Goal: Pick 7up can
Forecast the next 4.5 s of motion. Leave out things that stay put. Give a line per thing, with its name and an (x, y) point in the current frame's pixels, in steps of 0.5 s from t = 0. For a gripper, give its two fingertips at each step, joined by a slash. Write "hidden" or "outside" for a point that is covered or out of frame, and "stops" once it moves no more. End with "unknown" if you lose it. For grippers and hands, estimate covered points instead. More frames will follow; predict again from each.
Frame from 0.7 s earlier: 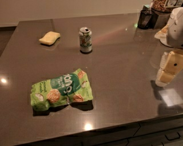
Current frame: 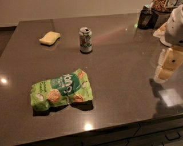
robot gripper: (158, 80)/(160, 62) (143, 68)/(147, 52) (128, 56)/(133, 41) (110, 50)/(115, 36) (98, 48)/(104, 35) (92, 47)/(97, 35) (86, 47)/(91, 34) (80, 46)/(86, 34) (79, 44)/(84, 35) (80, 43)/(83, 36)

